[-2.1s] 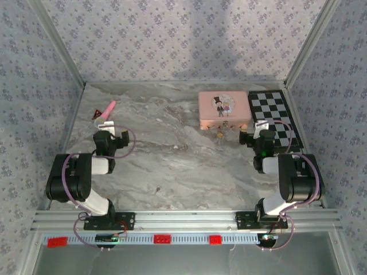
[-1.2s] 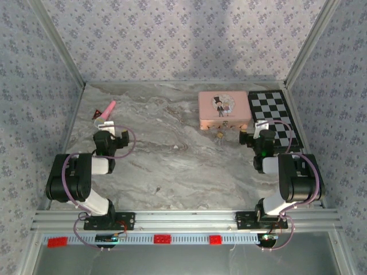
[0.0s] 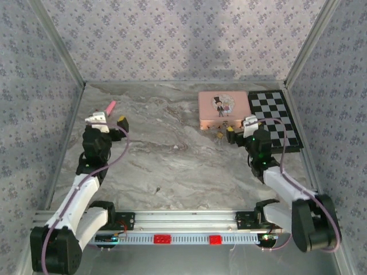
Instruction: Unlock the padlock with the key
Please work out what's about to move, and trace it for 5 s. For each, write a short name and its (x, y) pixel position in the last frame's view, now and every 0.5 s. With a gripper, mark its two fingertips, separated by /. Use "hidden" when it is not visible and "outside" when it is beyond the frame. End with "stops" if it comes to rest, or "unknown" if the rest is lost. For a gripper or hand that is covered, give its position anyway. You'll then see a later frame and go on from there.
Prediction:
robot's left gripper: (100, 121)/(121, 117) (93, 138)/(111, 127) (127, 156)/(145, 151) (126, 161)/(144, 159) (120, 161)/(137, 160) stops
robot's right gripper: (231, 127)/(252, 123) (246, 119)/(264, 126) (217, 142)/(235, 141) (184, 177)/(201, 167) (163, 183)/(174, 175) (157, 186)/(163, 182) (158, 188)/(163, 184) (158, 188)/(163, 184) (159, 188)/(163, 185) (161, 186)/(163, 185) (170, 178)/(170, 178)

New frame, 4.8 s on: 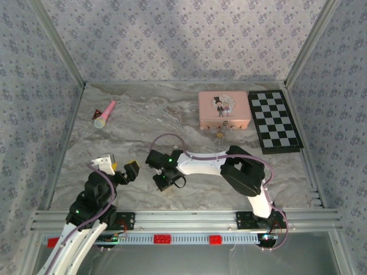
small metal key: hidden hidden (187, 150) (184, 149) (181, 148) (182, 145) (178, 140) (171, 146) stops
robot's left gripper: (117, 163)/(135, 161) (128, 163)/(144, 159) (157, 154)/(167, 150) (171, 147)/(177, 144) (173, 147)/(178, 144) (171, 148)/(176, 145) (170, 152)/(178, 157) (171, 147)/(178, 156) (173, 147)/(176, 151) (171, 146)/(173, 149) (172, 148)/(172, 148)
robot's right gripper: (163, 185)/(163, 185) (177, 166)/(177, 166) (189, 149)/(189, 149) (186, 147)/(186, 147) (185, 146)/(185, 146) (185, 143)/(185, 143) (182, 138)/(182, 138) (175, 142)/(175, 142) stops

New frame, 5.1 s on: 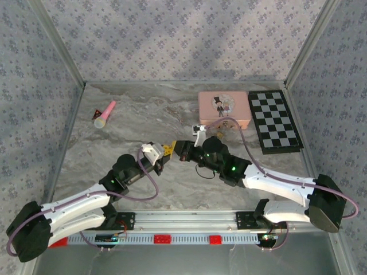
small metal key: (171, 146) (172, 148) (174, 151) (178, 150) (183, 149) (185, 149) (185, 149) (186, 148) (186, 148) (187, 149) (198, 142)
robot's left gripper: (172, 148)/(172, 148) (170, 152)/(170, 152) (174, 153)/(174, 153) (179, 150)/(179, 150) (183, 150)/(183, 150) (185, 149)/(185, 150) (185, 148)/(185, 149) (185, 149)/(185, 149) (185, 149)/(185, 149) (184, 148)/(185, 151) (173, 139)/(177, 145)
robot's right gripper: (173, 143)/(173, 143) (177, 144)/(187, 139) (189, 143)/(199, 144) (190, 150)/(196, 157) (186, 148)/(188, 154) (188, 150)/(190, 154) (187, 149)/(189, 154) (186, 150)/(187, 153) (187, 150)/(188, 152) (189, 151)/(189, 151) (200, 142)/(200, 143)

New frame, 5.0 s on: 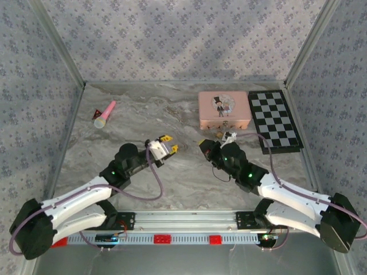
small metal key: (198, 142) (186, 144) (181, 144) (180, 142) (180, 143) (179, 143) (178, 140) (180, 144) (181, 147) (183, 150) (184, 150)
robot's left gripper: (173, 139)/(176, 145) (170, 140)/(175, 141) (174, 139)/(178, 138) (176, 140)/(179, 138) (177, 140)/(179, 139) (178, 140)/(179, 139) (176, 138)/(176, 138) (178, 146)/(178, 146) (180, 149)/(180, 149) stops
robot's right gripper: (200, 142)/(200, 143) (191, 143)/(191, 143) (183, 143)/(184, 143) (184, 143)/(184, 143) (183, 143)/(183, 143) (183, 143)/(183, 143) (182, 143)/(186, 143) (179, 151)/(186, 142) (183, 154)/(186, 148) (182, 157)/(183, 153) (183, 157)/(184, 152)

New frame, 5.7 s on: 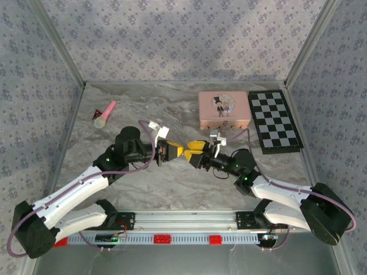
small metal key: (185, 150) (184, 150) (183, 150) (183, 150) (183, 147) (183, 144) (183, 144) (183, 146) (183, 147) (183, 147) (196, 144)
robot's left gripper: (183, 148)/(183, 149) (183, 148)/(183, 149) (183, 148)/(183, 149) (183, 148)/(183, 148) (182, 147)/(182, 147) (180, 141)/(180, 141) (181, 143)/(181, 143) (182, 144)/(182, 145) (182, 145)/(182, 145) (182, 144)/(182, 145) (167, 135)/(174, 138)
robot's right gripper: (185, 151)/(188, 145) (183, 154)/(185, 149) (182, 153)/(183, 150) (182, 153)/(182, 150) (182, 153)/(182, 150) (180, 154)/(181, 150) (181, 153)/(182, 149) (181, 152)/(182, 148) (182, 150)/(183, 148) (183, 148)/(183, 148) (202, 144)/(202, 144)

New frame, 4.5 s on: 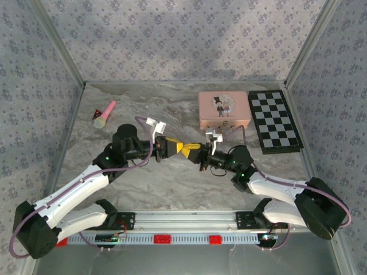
small metal key: (183, 147) (196, 144) (220, 149) (240, 154) (239, 155) (237, 158) (234, 159) (229, 161) (223, 163) (210, 164) (199, 166)
pink tin box: (225, 110) (225, 110) (225, 110) (225, 110) (225, 110) (224, 109) (220, 110) (206, 113) (184, 117) (170, 122) (167, 125)
robot's left gripper: (182, 144)/(182, 145) (167, 135)/(174, 138) (191, 134)/(200, 136) (210, 132)/(219, 134) (214, 131)/(222, 134) (217, 132)/(222, 133) (218, 134)/(221, 134) (207, 138)/(209, 138) (183, 143)/(185, 142) (174, 149)/(175, 148) (172, 150)/(174, 149)
robot's right gripper: (183, 148)/(183, 148) (202, 144)/(202, 144) (233, 150)/(233, 150) (241, 156)/(241, 156) (241, 157)/(241, 157) (239, 159)/(239, 159) (237, 160)/(237, 160) (232, 163)/(232, 163) (225, 165)/(225, 165) (209, 169)/(209, 169) (193, 166)/(193, 166)

